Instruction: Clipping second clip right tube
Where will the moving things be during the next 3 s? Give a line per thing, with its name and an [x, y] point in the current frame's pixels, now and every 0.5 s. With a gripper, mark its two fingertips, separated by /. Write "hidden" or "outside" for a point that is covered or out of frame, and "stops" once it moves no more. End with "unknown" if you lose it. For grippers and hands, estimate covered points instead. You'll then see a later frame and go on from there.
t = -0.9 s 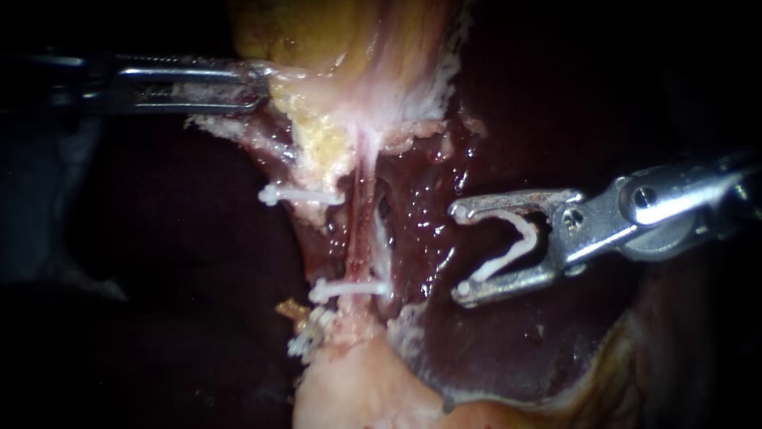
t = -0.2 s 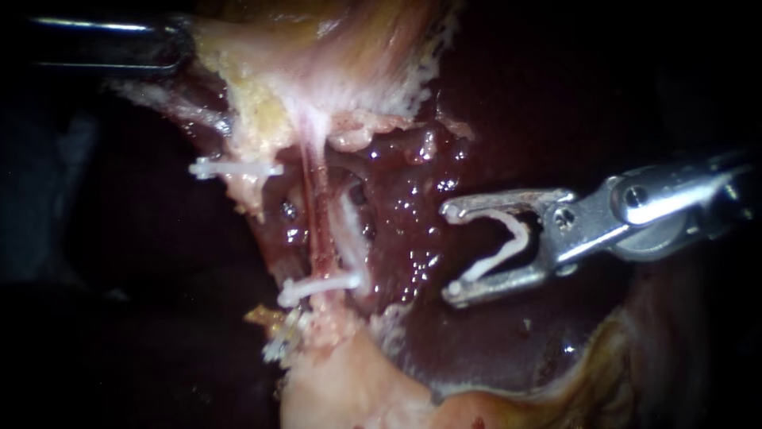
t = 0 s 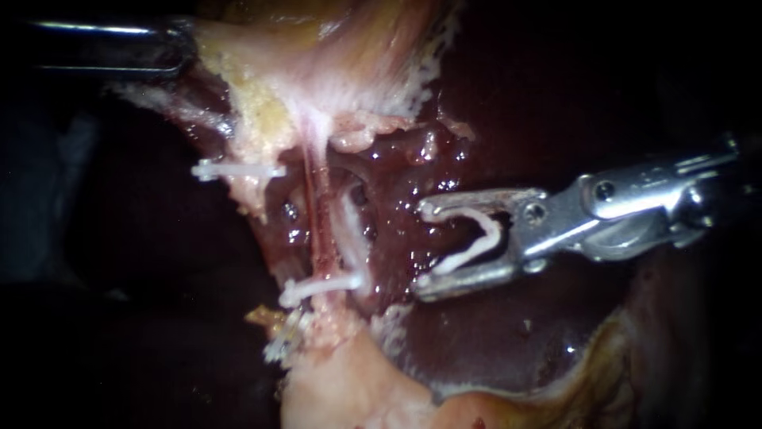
white surgical clip: [464, 243] [385, 242] [347, 252] [321, 278] [309, 301] [302, 305] [295, 288]
right gripper: [420, 207]/[416, 290] [351, 212]/[337, 282] [314, 224]/[295, 295] [282, 254]/[271, 321] [265, 282]/[260, 347] [256, 298]/[256, 327] [249, 284]/[250, 304]

